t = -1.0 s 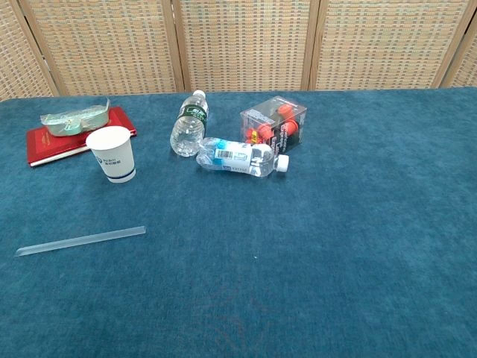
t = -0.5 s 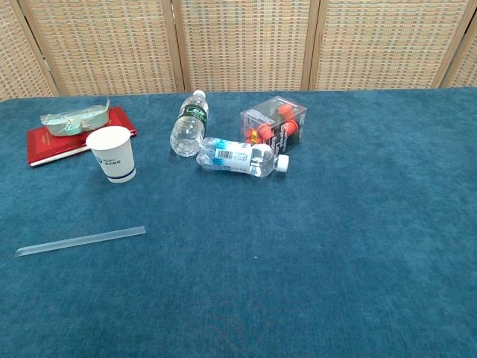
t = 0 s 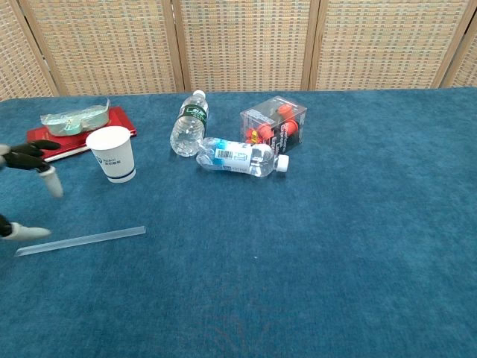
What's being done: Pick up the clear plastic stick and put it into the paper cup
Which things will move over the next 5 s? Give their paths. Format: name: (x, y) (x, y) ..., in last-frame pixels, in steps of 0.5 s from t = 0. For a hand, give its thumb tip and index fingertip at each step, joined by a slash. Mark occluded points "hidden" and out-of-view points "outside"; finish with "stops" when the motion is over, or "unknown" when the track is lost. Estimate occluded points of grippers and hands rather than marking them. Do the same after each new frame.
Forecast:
clear plastic stick: (81, 241) (81, 241) (81, 241) (80, 242) (79, 248) (88, 221) (85, 131) (79, 64) (98, 74) (101, 102) (110, 120)
left robot hand: (49, 232)/(60, 196) (98, 227)/(102, 212) (120, 232)/(123, 218) (127, 240)/(130, 227) (128, 242)/(126, 233) (132, 214)/(129, 205) (112, 105)/(107, 97) (89, 20)/(81, 13) (102, 32)/(92, 25) (107, 65)/(100, 59) (116, 87)/(109, 81)

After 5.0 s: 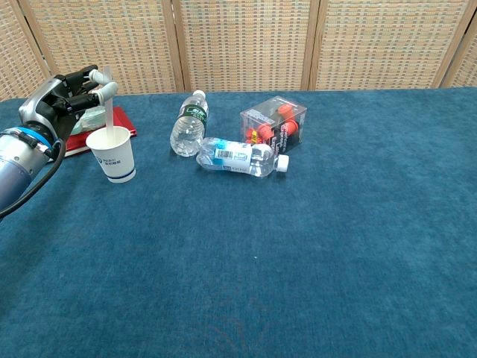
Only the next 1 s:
clear plastic stick: (110, 120) (121, 128) (124, 130)
left robot hand: (116, 87)/(109, 81) (107, 84)/(86, 51) (61, 80)/(38, 12)

